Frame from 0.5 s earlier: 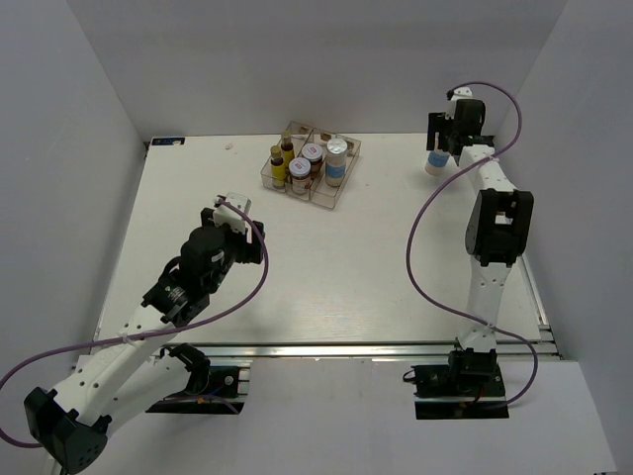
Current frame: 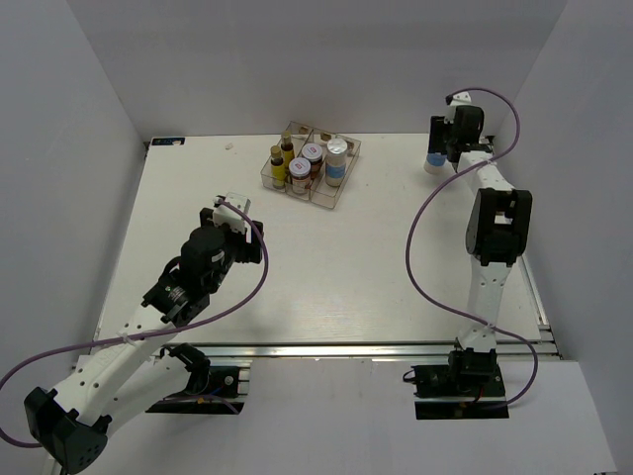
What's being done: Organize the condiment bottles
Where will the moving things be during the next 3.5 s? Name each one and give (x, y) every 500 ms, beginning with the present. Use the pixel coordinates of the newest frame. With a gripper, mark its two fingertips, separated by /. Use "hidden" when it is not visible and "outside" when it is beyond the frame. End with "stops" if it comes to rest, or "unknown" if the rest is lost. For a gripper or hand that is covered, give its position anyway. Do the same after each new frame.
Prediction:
white shaker with blue label: (437, 155) (399, 183) (360, 199) (333, 185) (329, 172) (330, 176) stops
robot's right gripper: (432, 143)/(452, 142) (410, 167)/(425, 158) (351, 201)/(356, 185) (324, 171)/(333, 156) (324, 164)/(337, 152) (327, 169)/(340, 157) (325, 172)/(343, 156) (359, 197)/(384, 182)

